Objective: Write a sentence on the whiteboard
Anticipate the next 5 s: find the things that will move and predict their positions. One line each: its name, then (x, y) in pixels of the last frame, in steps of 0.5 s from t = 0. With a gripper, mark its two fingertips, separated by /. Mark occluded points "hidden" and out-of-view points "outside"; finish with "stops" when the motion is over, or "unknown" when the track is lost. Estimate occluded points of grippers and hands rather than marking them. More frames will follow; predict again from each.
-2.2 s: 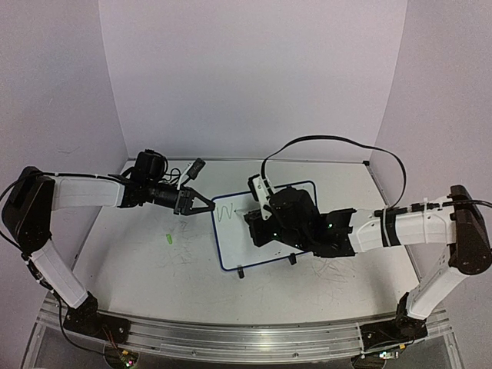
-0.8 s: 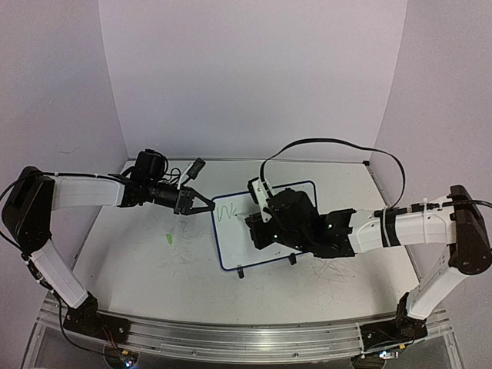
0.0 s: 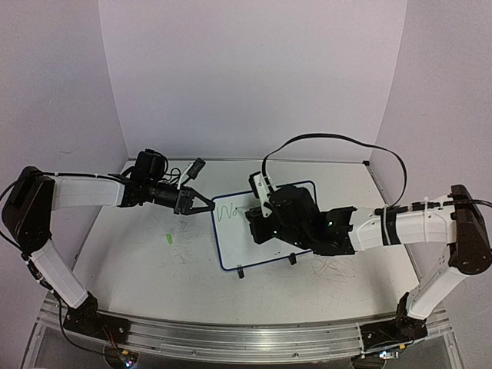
robot's right gripper: (248, 214)/(251, 213) (249, 214)/(251, 213) (253, 221)/(255, 220) (252, 211)/(254, 210) (252, 213)/(254, 213) (252, 213)/(254, 212) (254, 215)/(256, 215) (254, 222)/(256, 221) (254, 221)/(256, 220) (255, 216)/(257, 215) (260, 214)/(262, 213)

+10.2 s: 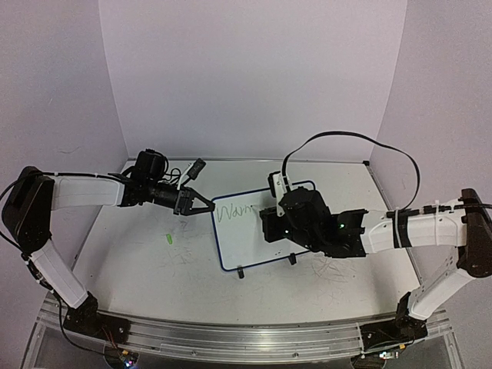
white marker pen: (264, 213) (265, 214) (267, 218) (267, 216) (278, 207) (275, 214) (272, 211) (270, 207) (269, 207) (268, 213) (272, 219)
robot's right gripper: (263, 213)/(265, 213) (263, 214)/(265, 214) (265, 220)/(267, 219) (265, 219)/(267, 219) (275, 207)/(277, 206) (272, 216)/(274, 215) (269, 213)/(271, 212) (268, 207)/(271, 207) (267, 207)/(269, 207) (266, 214)/(268, 213) (270, 219)/(272, 219)

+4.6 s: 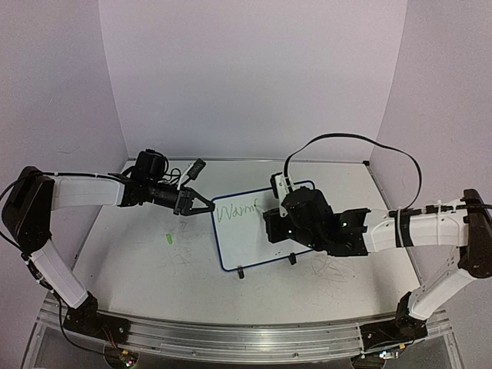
white marker pen: (268, 214) (272, 219) (270, 214) (269, 213) (271, 211) (277, 208) (275, 206) (274, 208) (274, 213) (273, 217) (273, 217)
robot's right gripper: (266, 215)/(268, 215) (270, 219)/(272, 219) (267, 214)/(269, 213) (264, 211)/(266, 211) (268, 212)/(270, 212) (277, 207)/(279, 207) (272, 204)/(275, 204) (272, 205)/(274, 205) (272, 212)/(274, 211) (271, 218)/(273, 218) (272, 217)/(274, 217)

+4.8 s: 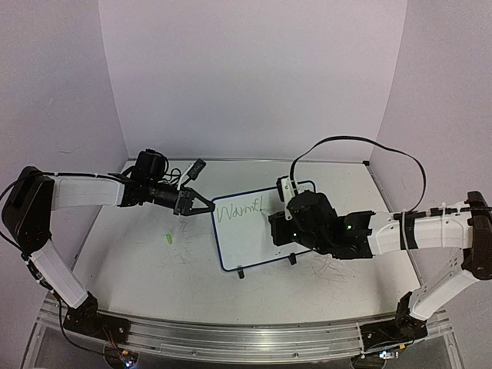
white marker pen: (273, 218) (274, 215) (275, 212) (276, 216) (283, 209) (286, 204) (286, 204) (285, 205) (285, 207) (284, 210) (284, 212)
robot's right gripper: (271, 218)/(273, 218) (273, 213)/(275, 213) (274, 212)/(276, 212) (274, 216)/(276, 216) (276, 214)/(279, 213) (285, 204)/(288, 203) (282, 207)/(285, 207) (284, 204)/(286, 204) (283, 206)/(285, 206) (283, 208)/(285, 208) (283, 210)/(285, 210)

